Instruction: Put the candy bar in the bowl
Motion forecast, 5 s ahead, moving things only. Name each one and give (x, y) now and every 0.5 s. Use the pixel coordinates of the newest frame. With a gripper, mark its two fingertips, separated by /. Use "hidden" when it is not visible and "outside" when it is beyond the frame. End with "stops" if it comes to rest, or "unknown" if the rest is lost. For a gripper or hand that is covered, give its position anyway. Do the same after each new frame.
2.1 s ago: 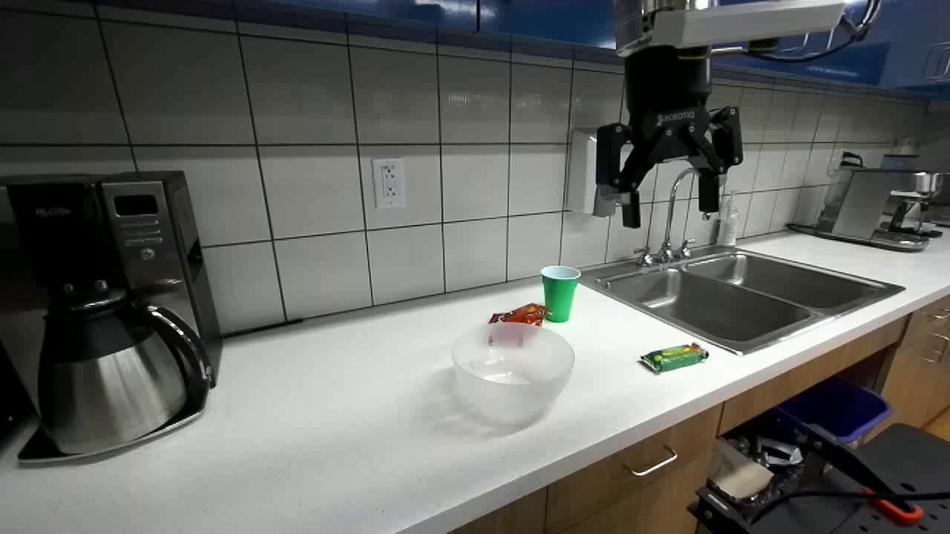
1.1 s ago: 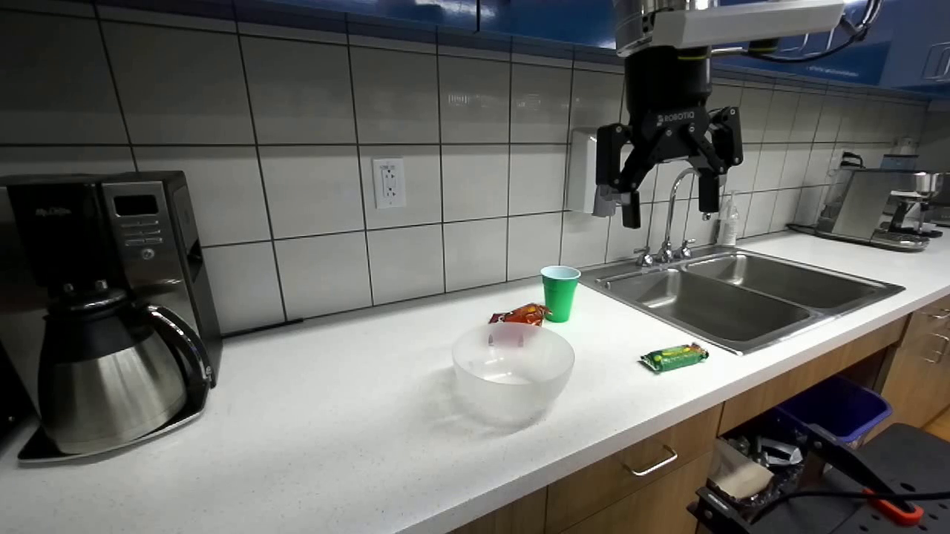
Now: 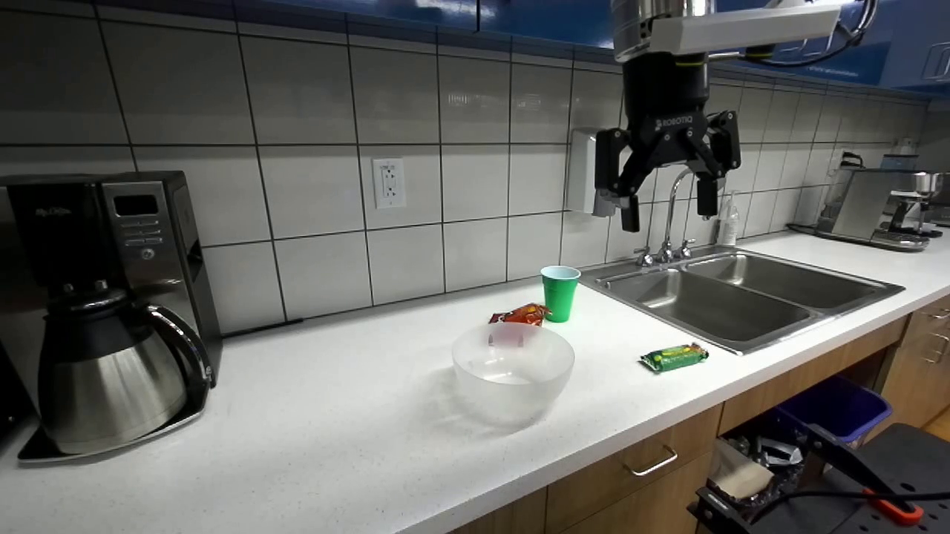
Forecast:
gripper: (701, 214)/(634, 230) (693, 223)/(629, 241) (702, 244)/(649, 266) (731, 245)/(693, 265) (729, 243)/(707, 262) (700, 257)/(690, 276) (676, 276)/(677, 295) (673, 289)/(683, 309) (680, 303)/(697, 322) (697, 314)/(725, 333) (694, 322)/(729, 341)

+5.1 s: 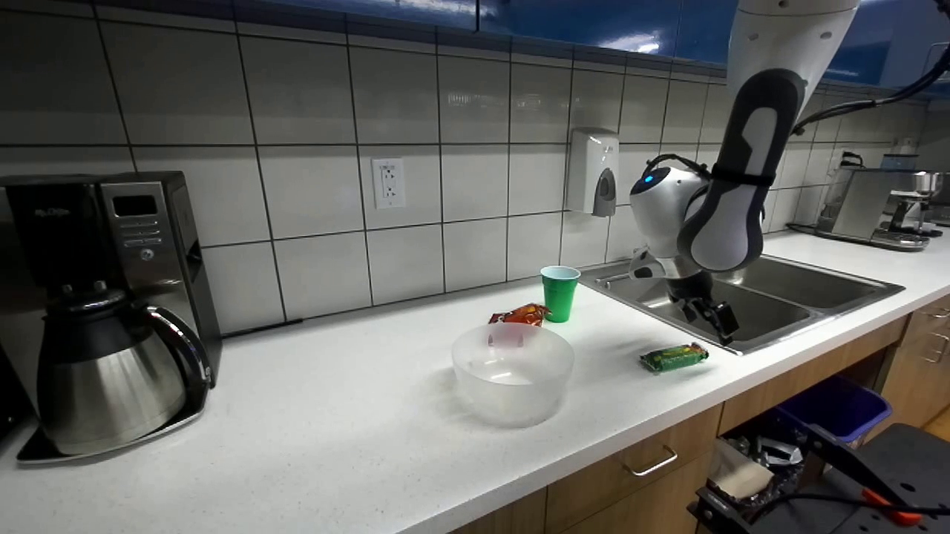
green candy bar: (674, 357) (674, 357) (674, 357) (671, 356) (666, 353) (678, 343) (681, 326) (660, 310) (624, 300) (593, 301) (564, 306)
gripper: (693, 323)/(727, 342) (674, 329)/(709, 350) (660, 339)/(693, 362) (661, 349)/(682, 364) (664, 351)/(677, 361) (677, 344)/(689, 354) (685, 328)/(697, 339) (660, 310)/(671, 322) (622, 299)/(632, 312) (591, 302)/(601, 315) (563, 303)/(573, 317)

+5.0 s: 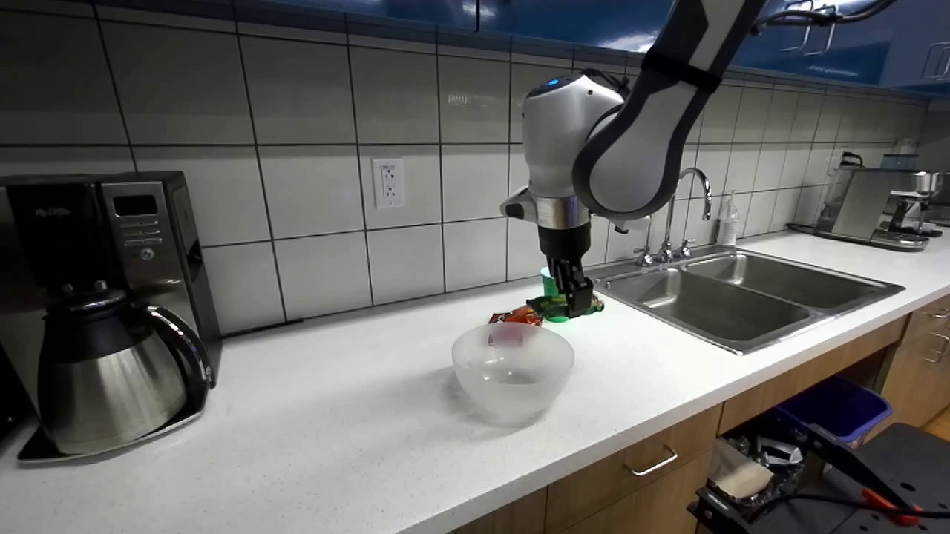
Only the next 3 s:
green candy bar: (564, 306) (536, 317) (522, 333) (514, 353) (511, 371) stops
gripper: (563, 303)/(573, 317) (536, 315)/(546, 329) (520, 330)/(529, 344) (515, 340)/(524, 355) (512, 325)/(528, 353) (536, 311)/(537, 338) (574, 306)/(557, 330)

